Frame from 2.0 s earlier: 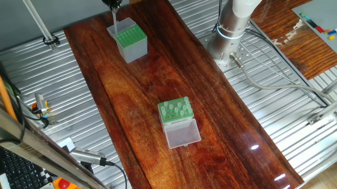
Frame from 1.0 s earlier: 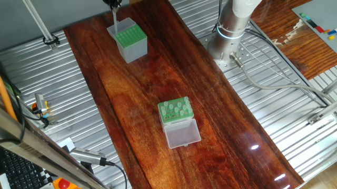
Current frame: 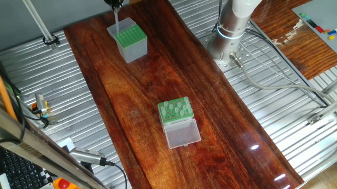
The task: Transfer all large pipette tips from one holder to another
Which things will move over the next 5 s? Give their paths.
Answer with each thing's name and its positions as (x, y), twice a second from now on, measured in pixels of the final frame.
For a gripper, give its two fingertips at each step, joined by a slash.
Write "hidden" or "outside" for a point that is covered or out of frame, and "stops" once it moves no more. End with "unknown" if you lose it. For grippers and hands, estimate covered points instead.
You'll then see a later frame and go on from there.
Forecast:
large clear pipette tip: (116, 23) (116, 23) (118, 35) (119, 41) (119, 41) (119, 41) (119, 41) (119, 41) hidden hidden hidden
gripper: (117, 12)/(115, 11) (117, 14)/(115, 13) (118, 16)/(114, 14) (121, 15)/(110, 10) (119, 13)/(112, 9) (119, 12)/(112, 9) (118, 16)/(114, 14) (123, 38)/(120, 35) (128, 50)/(124, 48) (136, 65)/(130, 61) (144, 83)/(138, 80)

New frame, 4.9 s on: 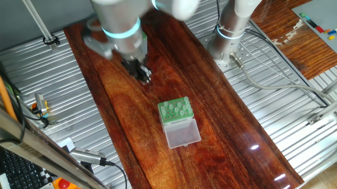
gripper: (144, 82)/(138, 78) (146, 87)/(141, 85) (153, 105)/(145, 100) (154, 104)/(150, 102) (162, 104)/(158, 101) (162, 104)/(158, 102) (165, 113)/(161, 110) stops

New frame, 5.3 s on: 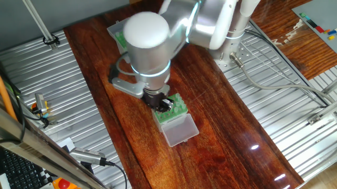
large clear pipette tip: (161, 115) (158, 110) (161, 108) (161, 106) (160, 102) (160, 100) (156, 95) (149, 86) (142, 75) (135, 61) (131, 54)
gripper: (159, 110)/(157, 109) (160, 103)/(158, 102) (162, 100)/(160, 99) (160, 96)/(158, 95) (160, 91)/(157, 90) (160, 89)/(158, 89) (159, 89)/(157, 87) (144, 70)/(142, 69) (142, 68)/(140, 67) (132, 49)/(130, 48) (128, 44)/(126, 43)

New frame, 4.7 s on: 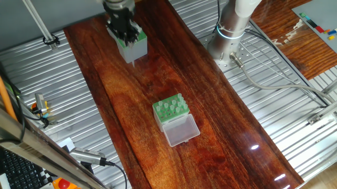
large clear pipette tip: (132, 55) (130, 53) (120, 36) (117, 31) (113, 26) (113, 22) (115, 21) (116, 20) stops
gripper: (130, 46)/(128, 45) (128, 43)/(125, 42) (118, 26)/(116, 25) (117, 25)/(115, 24) (110, 12)/(108, 12) (110, 12)/(108, 11) (116, 10)/(114, 9) (115, 10)/(113, 9) (116, 8)/(114, 7) (118, 7)/(116, 7) (117, 10)/(115, 10)

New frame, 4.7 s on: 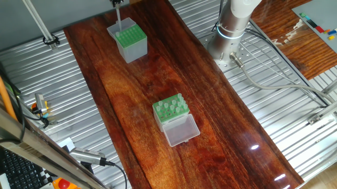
large clear pipette tip: (119, 19) (118, 22) (119, 22) (120, 23) (120, 23) (120, 23) (120, 24) (120, 24) (122, 39) stops
gripper: (118, 8)/(116, 8) (117, 11)/(115, 10) (118, 12)/(116, 11) (119, 13)/(117, 12) (119, 12)/(117, 12) (120, 12)/(118, 11) (120, 13)/(118, 13) (119, 16)/(118, 15) (119, 17)/(113, 14) (120, 15)/(109, 10) (118, 14)/(112, 12)

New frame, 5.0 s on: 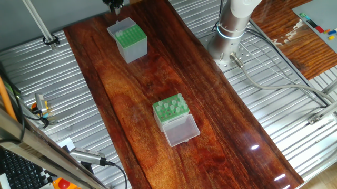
gripper: (118, 14)/(112, 12) (125, 28)/(120, 25) (126, 33)/(122, 30) (138, 52)/(131, 47) (139, 55)/(135, 53) (146, 72)/(140, 69) (149, 76)/(144, 74) stops

